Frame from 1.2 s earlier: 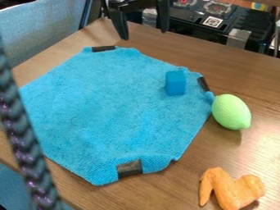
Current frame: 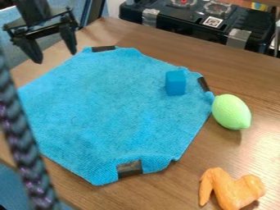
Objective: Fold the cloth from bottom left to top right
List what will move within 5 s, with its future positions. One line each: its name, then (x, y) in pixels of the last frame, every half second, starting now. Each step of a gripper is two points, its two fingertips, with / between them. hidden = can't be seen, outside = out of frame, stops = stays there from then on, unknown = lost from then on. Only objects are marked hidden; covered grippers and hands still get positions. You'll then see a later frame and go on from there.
blue cloth: (112, 112) (112, 112) (111, 112) (111, 112) (111, 112) (123, 112) (135, 112) (142, 106) (152, 103) (157, 105) (157, 108)
black robot gripper: (39, 63)/(74, 54) (15, 95)/(48, 86) (4, 114)/(31, 106) (11, 113)/(27, 108) (19, 113)/(24, 111) (44, 83)/(51, 82) (85, 63)/(93, 61) (134, 56)/(141, 54) (165, 57)/(171, 55) (183, 68)/(193, 64) (189, 78)/(211, 71)

